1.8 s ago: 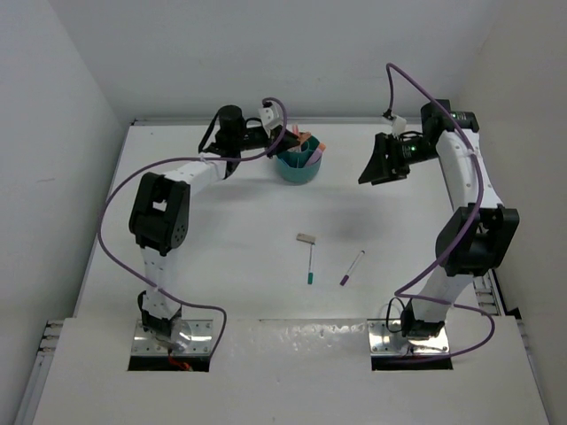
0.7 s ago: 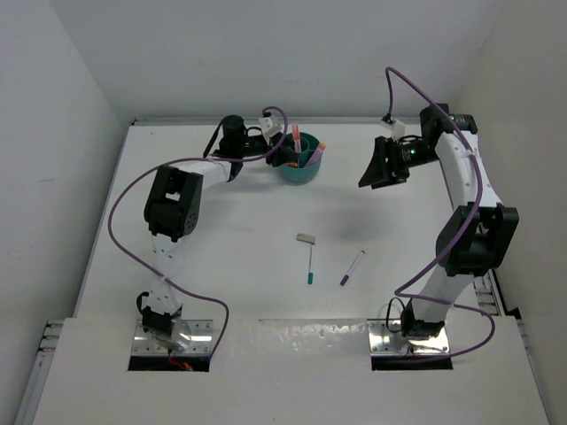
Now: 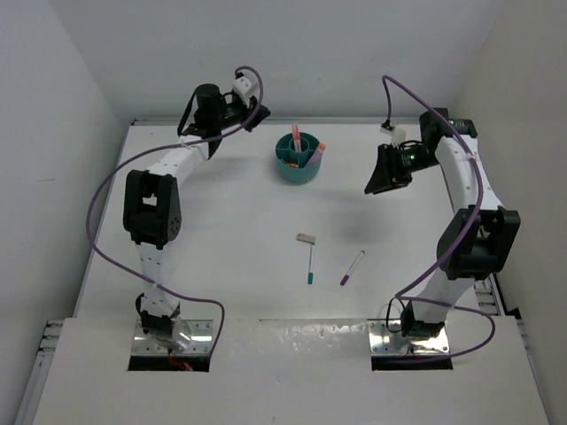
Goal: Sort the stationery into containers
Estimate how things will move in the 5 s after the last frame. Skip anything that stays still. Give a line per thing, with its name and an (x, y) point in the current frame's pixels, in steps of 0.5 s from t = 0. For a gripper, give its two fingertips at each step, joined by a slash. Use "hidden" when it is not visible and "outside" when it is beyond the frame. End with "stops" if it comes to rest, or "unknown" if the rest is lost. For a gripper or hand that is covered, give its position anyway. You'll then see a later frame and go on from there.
orange-brown eraser: (290, 164) (290, 164) (290, 164) (290, 164) (290, 164) (290, 164) (292, 164) (296, 165) (304, 162) (313, 157) hidden
left gripper: (270, 111)/(268, 115) (275, 134)/(271, 138) (279, 150)/(276, 154) (283, 165)/(280, 169) (284, 177)/(282, 180) (260, 158)/(258, 163) (249, 157)/(247, 162) (247, 160)/(244, 165) (246, 162)/(244, 167) (246, 164)/(244, 169) (246, 167)/(243, 172)
right gripper: (365, 192)/(374, 194) (366, 192)/(375, 194) (365, 192)/(374, 193) (364, 192)/(374, 193) (359, 189)/(369, 190) (323, 171)/(336, 171) (315, 164)/(331, 163) (316, 159)/(331, 158) (319, 150)/(335, 150) (322, 138)/(340, 140) (319, 144)/(337, 146)

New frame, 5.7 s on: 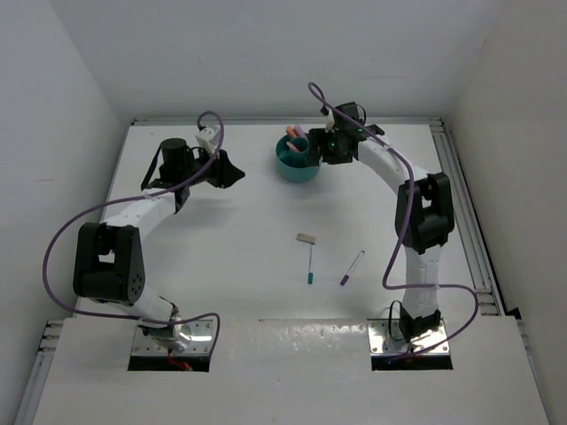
orange-brown eraser: hidden hidden (317, 149) (317, 148) (316, 147) (312, 144) (309, 141) stops
left gripper: (245, 173)/(243, 177) (244, 174)/(242, 178) (243, 175)/(240, 179) (243, 176)/(240, 180) (243, 177)/(240, 181) (242, 177)/(239, 181) (241, 177)/(238, 181) (241, 177)/(238, 181) (245, 180)/(242, 184) (284, 215)/(281, 219) (297, 231)/(293, 237)
right gripper: (309, 164)/(326, 163) (310, 162)/(326, 160) (310, 160)/(326, 158) (309, 159)/(325, 157) (308, 159)/(325, 156) (313, 160)/(329, 157) (317, 159)/(332, 157) (316, 155)/(331, 154) (324, 159)/(340, 157) (356, 179)/(379, 182) (370, 203)/(395, 205)

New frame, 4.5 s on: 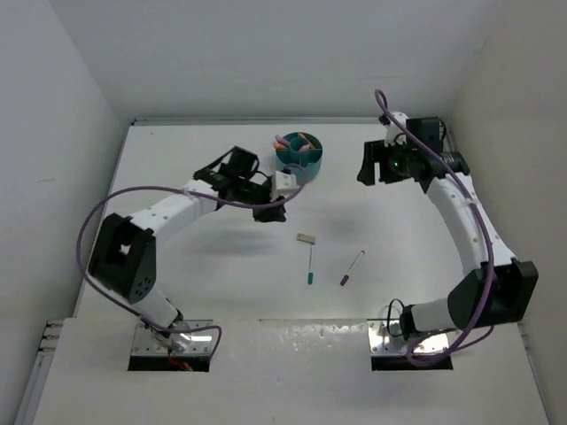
beige eraser: (306, 238) hidden hidden (306, 238) hidden (289, 189) (284, 141) (287, 140) hidden hidden hidden
left gripper: (286, 217)/(283, 221) (298, 232)/(293, 238) (308, 239)/(302, 246) (312, 233)/(307, 239) (307, 233)/(304, 239) (292, 187)/(289, 194) (286, 140)/(284, 147) (290, 140)/(287, 146) (294, 145)/(289, 151) (297, 167)/(292, 173) (298, 219)/(294, 224)
right gripper: (358, 181)/(382, 183) (371, 205)/(396, 206) (380, 222)/(406, 223) (378, 225)/(404, 225) (378, 226)/(403, 226) (377, 224)/(401, 225) (375, 222)/(398, 224) (375, 222)/(397, 225) (375, 222)/(397, 224) (375, 226)/(397, 227) (375, 235)/(398, 237)

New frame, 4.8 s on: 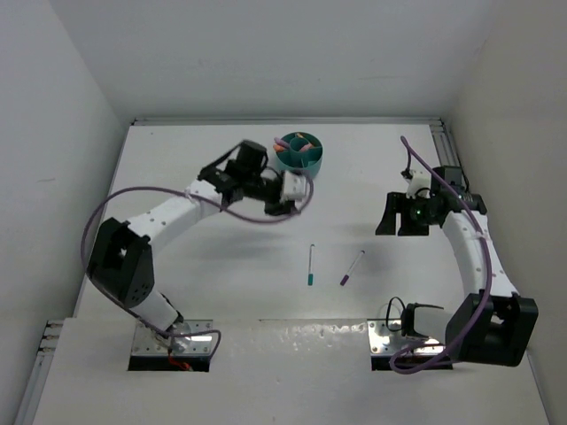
white marker with teal cap: (310, 265) hidden hidden hidden (347, 271) stops
left gripper: (296, 208)/(292, 213) (301, 242)/(296, 247) (307, 275)/(299, 279) (314, 270)/(307, 274) (322, 264)/(316, 269) (302, 242)/(297, 247) (280, 218)/(276, 223) stops
right gripper: (376, 234)/(398, 236) (375, 238)/(397, 240) (375, 243)/(397, 243) (376, 243)/(395, 244) (378, 243)/(393, 244) (367, 253)/(379, 253) (354, 263)/(365, 262) (353, 260)/(363, 259) (348, 257)/(358, 255) (350, 260)/(358, 258) (351, 253)/(356, 252)

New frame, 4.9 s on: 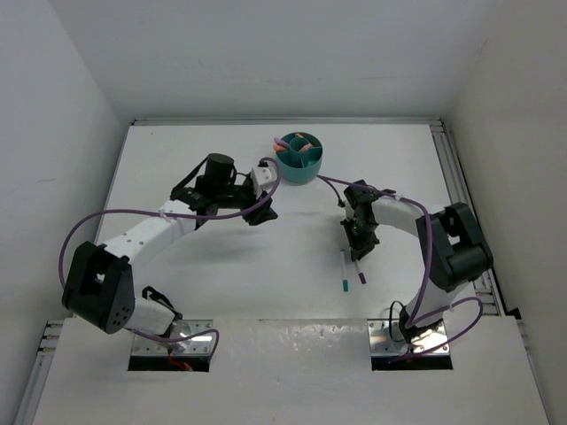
white marker with purple cap: (357, 265) (347, 227) (330, 226) (321, 236) (318, 242) (314, 226) (306, 196) (304, 187) (306, 186) (307, 185) (316, 170)
left gripper: (278, 214)/(274, 219) (294, 223)/(287, 229) (314, 233)/(304, 242) (323, 239)/(312, 248) (323, 241)/(315, 248) (313, 227)/(309, 231) (311, 195)/(308, 199) (315, 184)/(312, 188) (317, 184)/(314, 187) (318, 183)/(315, 187) (292, 172)/(279, 166)
right gripper: (353, 260)/(358, 259) (342, 222)/(347, 222) (325, 220)/(330, 221) (315, 229)/(320, 231) (310, 233)/(317, 236) (344, 194)/(355, 197) (347, 170)/(355, 174) (322, 168)/(328, 172) (315, 164)/(321, 168) (313, 164)/(318, 168) (321, 152)/(325, 155)

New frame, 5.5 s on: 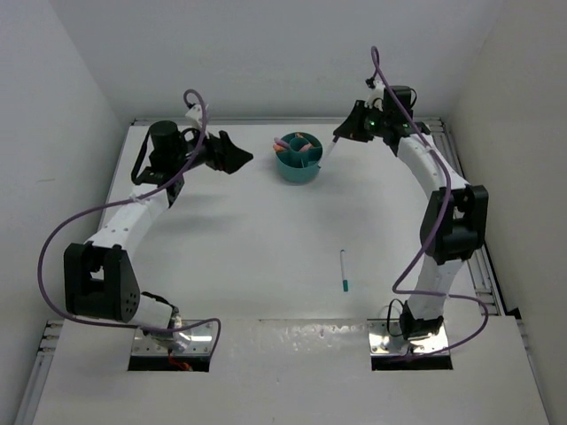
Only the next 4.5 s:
white marker with teal cap: (344, 271) (344, 271) (344, 271) (344, 271) hidden hidden hidden hidden hidden (296, 226)
white marker with purple cap: (330, 148) (326, 142) (319, 147) (316, 156) stops
left gripper: (252, 156)/(223, 133) (250, 165)/(220, 141) (248, 169)/(219, 145) (282, 195)/(270, 174) (335, 249)/(318, 251) (353, 267)/(332, 277) (353, 270)/(337, 275) (346, 271)/(340, 273) (311, 263)/(306, 266) (299, 236)/(295, 240)
right gripper: (334, 133)/(338, 136) (329, 126)/(333, 130) (319, 128)/(325, 133) (350, 126)/(360, 131) (383, 184)/(395, 190) (393, 211)/(405, 218) (397, 214)/(409, 222) (399, 218)/(410, 225) (389, 218)/(399, 224) (357, 208)/(370, 213)

